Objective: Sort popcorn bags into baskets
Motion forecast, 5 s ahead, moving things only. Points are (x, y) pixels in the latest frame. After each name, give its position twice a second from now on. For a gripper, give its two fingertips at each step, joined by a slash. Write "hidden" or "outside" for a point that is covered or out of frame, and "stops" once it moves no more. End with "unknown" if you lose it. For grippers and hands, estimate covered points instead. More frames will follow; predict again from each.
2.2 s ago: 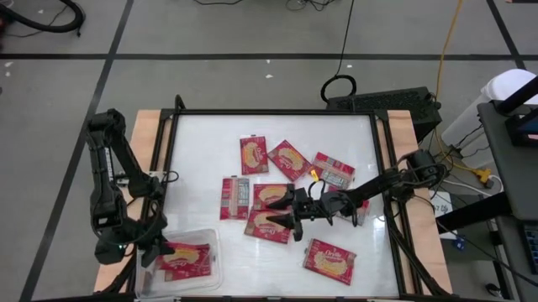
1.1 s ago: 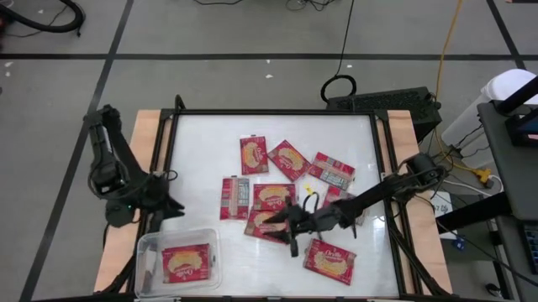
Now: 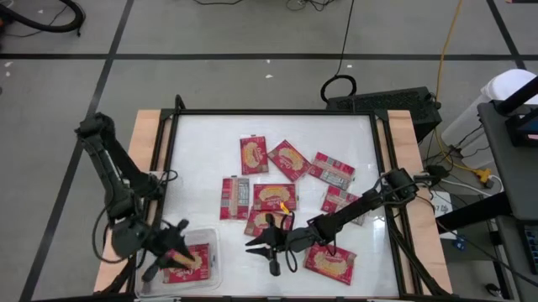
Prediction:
clear plastic bin: (178, 263) (178, 263) (178, 261) (178, 257) (177, 254) stops
red popcorn bag: (268, 226) (268, 226) (268, 226) (268, 226) (268, 226) (268, 225) (266, 223) (266, 223) (264, 221) (260, 218) (257, 215)
robot's left gripper: (195, 262)/(190, 271) (176, 291)/(174, 294) (180, 272)/(180, 272) (184, 261)/(184, 261) (189, 238)/(188, 239) (213, 208)/(213, 209) (224, 180)/(224, 181) (229, 174)/(229, 174) (235, 185)/(235, 186) (241, 193)/(241, 194) (242, 198)/(242, 198)
robot's right gripper: (247, 250)/(247, 246) (247, 250)/(246, 245) (247, 250)/(246, 245) (247, 250)/(246, 245) (260, 242)/(261, 236) (281, 240)/(282, 229) (284, 231)/(284, 221) (283, 234)/(284, 221) (283, 238)/(284, 224) (283, 233)/(284, 227) (277, 223)/(277, 223)

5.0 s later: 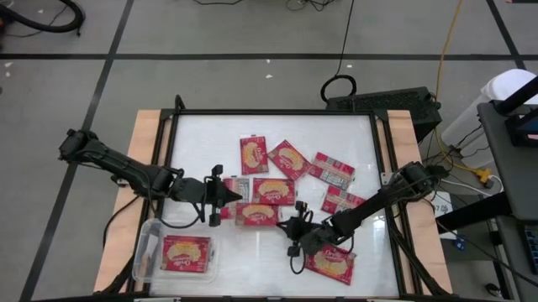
red popcorn bag: (257, 215) (257, 207) (257, 199) (258, 194) (259, 195) (252, 179) (234, 170) (234, 170) (234, 170) (235, 169) (243, 165)
robot's left gripper: (242, 198)/(242, 198) (243, 198)/(243, 204) (252, 194)/(252, 210) (253, 186)/(255, 198) (250, 193)/(250, 194) (242, 180)/(242, 181) (228, 175)/(228, 176) (225, 174)/(225, 175) (232, 177)/(232, 178) (233, 176)/(233, 177) (209, 165)/(217, 177)
robot's right gripper: (277, 223)/(277, 223) (275, 212)/(275, 212) (272, 189)/(272, 189) (271, 182)/(271, 182) (270, 184)/(270, 184) (273, 184)/(275, 180) (261, 187)/(265, 179) (257, 174)/(259, 169) (255, 167)/(256, 164) (255, 166)/(256, 166) (263, 159)/(263, 159)

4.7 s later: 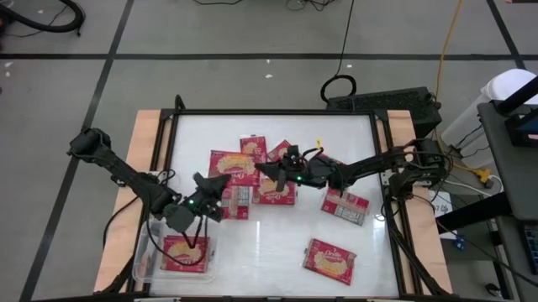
red popcorn bag: (235, 169) (248, 167) (262, 188) (261, 192) (258, 194) (249, 200) (203, 225) (180, 241) (180, 246) (183, 248) (186, 254)
robot's left gripper: (231, 175)/(232, 176) (201, 164)/(208, 179) (204, 178)/(202, 197) (232, 179)/(231, 196) (252, 190)/(249, 202) (235, 193)/(235, 196) (182, 223)/(182, 224) (169, 231)/(169, 232) (167, 243)/(167, 245) (169, 247)/(169, 249) (169, 243)/(169, 250)
robot's right gripper: (256, 165)/(256, 165) (263, 165)/(263, 165) (268, 183)/(268, 183) (271, 186)/(271, 186) (272, 187)/(272, 187) (268, 190)/(268, 189) (265, 205)/(266, 194) (266, 211)/(267, 200) stops

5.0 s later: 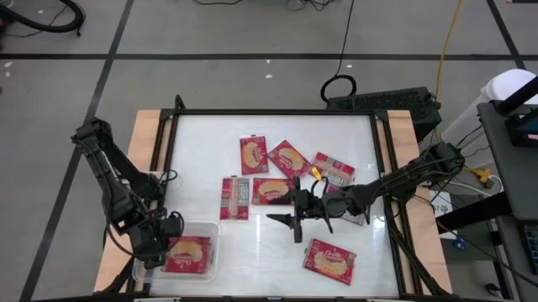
red popcorn bag: (273, 191) (273, 191) (273, 191) (273, 191) (273, 191) (272, 190) (270, 187) (270, 197) (277, 198) (282, 190) (279, 201)
robot's left gripper: (169, 243)/(169, 250) (179, 237)/(178, 244) (209, 187)/(210, 194) (227, 177)/(229, 183) (232, 166)/(235, 171) (237, 160)/(239, 166) (245, 163)/(247, 168) (256, 179)/(257, 187) (267, 185)/(269, 202) (266, 177)/(269, 191) (268, 179)/(270, 194)
robot's right gripper: (267, 214)/(268, 203) (269, 213)/(270, 202) (273, 193)/(276, 184) (282, 208)/(285, 196) (294, 210)/(299, 198) (293, 208)/(297, 197) (289, 200)/(289, 199) (286, 208)/(286, 208) (289, 195)/(289, 195) (286, 186)/(286, 186) (284, 196)/(284, 196)

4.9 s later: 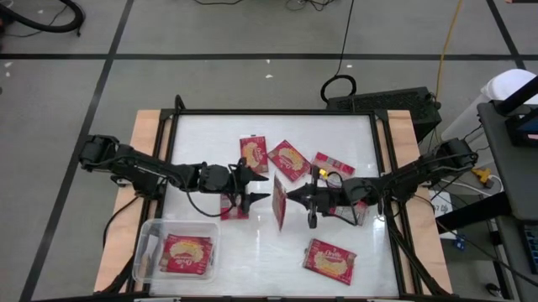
red popcorn bag: (279, 201) (278, 198) (274, 192) (269, 186) (265, 180) (254, 173) (251, 172) (251, 171) (251, 171) (253, 174) (261, 178)
robot's left gripper: (268, 180)/(270, 195) (274, 182)/(272, 197) (278, 189)/(274, 201) (275, 191)/(274, 193) (262, 179)/(263, 180) (249, 171)/(249, 172) (246, 171)/(246, 173) (245, 172)/(245, 173) (245, 170)/(245, 174) (233, 157)/(238, 171) (231, 152)/(237, 163)
robot's right gripper: (284, 195)/(284, 195) (283, 194)/(283, 194) (283, 193)/(283, 193) (283, 184)/(283, 184) (289, 183)/(290, 178) (282, 183)/(285, 173) (262, 177)/(266, 165) (255, 174)/(256, 164) (253, 173)/(253, 173) (259, 175)/(259, 174) (266, 177)/(266, 177)

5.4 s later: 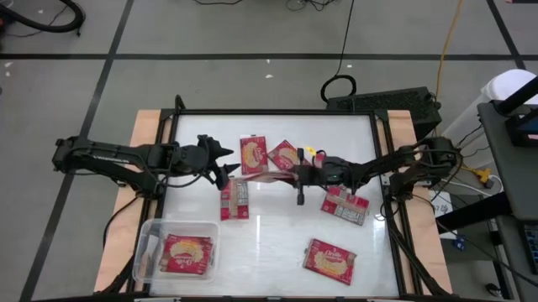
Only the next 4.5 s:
red popcorn bag: (269, 178) (272, 180) (272, 183) (261, 186) (256, 177) (248, 173) (239, 176) (204, 213) (186, 238) (183, 247)
robot's left gripper: (233, 152)/(240, 165) (240, 155)/(245, 169) (242, 165)/(245, 183) (241, 172)/(242, 190) (223, 170)/(222, 185) (236, 171)/(237, 181) (221, 178)/(221, 179) (189, 211)/(189, 212) (175, 234)/(174, 236) (171, 242)/(171, 244)
robot's right gripper: (273, 177)/(273, 176) (278, 179)/(278, 179) (280, 183)/(280, 182) (264, 187)/(264, 187) (263, 176)/(263, 176) (256, 174)/(256, 174) (253, 182)/(253, 177) (254, 202)/(254, 195) (262, 213)/(261, 206) (263, 212)/(262, 205)

